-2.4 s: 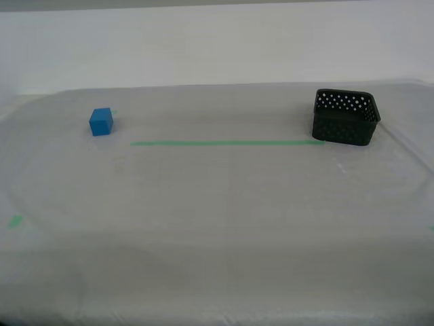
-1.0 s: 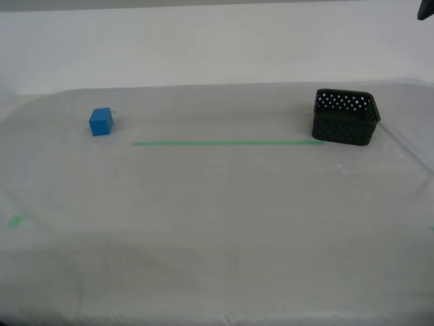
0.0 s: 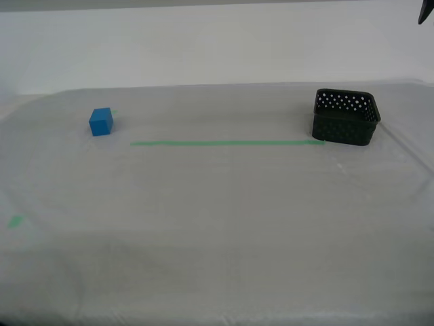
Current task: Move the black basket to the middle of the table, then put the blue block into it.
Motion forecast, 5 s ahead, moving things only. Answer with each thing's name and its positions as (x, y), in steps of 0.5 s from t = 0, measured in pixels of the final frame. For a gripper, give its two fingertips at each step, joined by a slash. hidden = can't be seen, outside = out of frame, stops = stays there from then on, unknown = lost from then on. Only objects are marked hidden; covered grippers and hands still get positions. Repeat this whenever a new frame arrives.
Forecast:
right gripper: (419, 24)/(433, 31) (408, 22)/(433, 28) (402, 18)/(433, 24) (386, 42)/(429, 48) (371, 63)/(415, 68) (362, 91)/(403, 96) (357, 110)/(397, 115) (354, 117)/(393, 121) (354, 120)/(392, 125) (358, 121)/(387, 124) (366, 122)/(379, 123)

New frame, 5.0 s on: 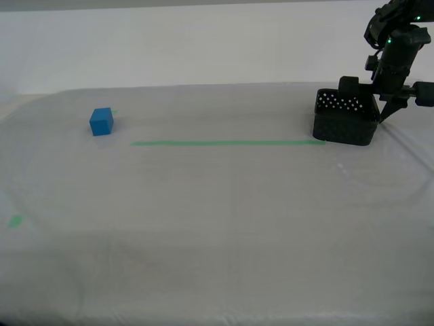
black perforated basket: (346, 117) (348, 116) (346, 101) (343, 86) (302, 89) (263, 92) (236, 93) (223, 101) (227, 118) (232, 125) (233, 126)
right gripper: (366, 122)/(379, 123) (372, 120)/(374, 120) (370, 101)/(373, 101) (368, 82)/(371, 83) (327, 84)/(331, 85) (289, 86)/(292, 87) (264, 89)/(268, 90) (254, 98)/(258, 99) (257, 116)/(261, 117) (261, 124)/(265, 125) (262, 125)/(266, 126)

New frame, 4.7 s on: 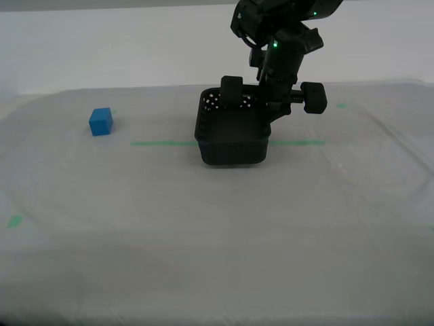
black perforated basket: (233, 126) (233, 126) (234, 126) (237, 137) (236, 139) stops
right gripper: (262, 125)/(266, 126) (262, 125)/(266, 126) (263, 126)/(266, 126) (265, 128)/(272, 127) (254, 128)/(281, 127) (248, 127)/(286, 126) (248, 125)/(287, 122) (250, 111)/(291, 109) (279, 84)/(324, 83) (329, 66)/(377, 64) (368, 63)/(416, 60)

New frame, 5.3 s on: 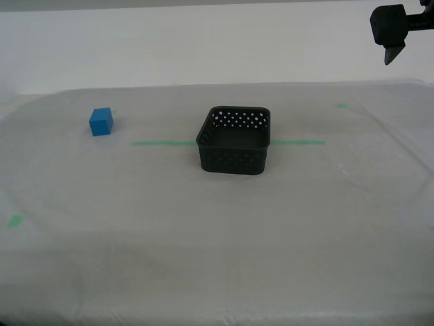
right gripper: (387, 65)/(433, 62) (375, 79)/(421, 75) (369, 97)/(414, 93) (368, 100)/(412, 96) stops

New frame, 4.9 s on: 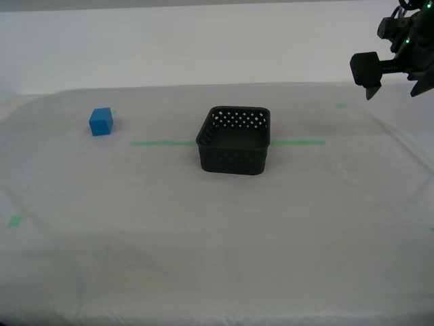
left gripper: outside outside outside outside outside outside (5, 18)/(59, 14) (27, 43)/(76, 39) (49, 69)/(93, 65) (68, 97)/(108, 93) (77, 110)/(115, 107)

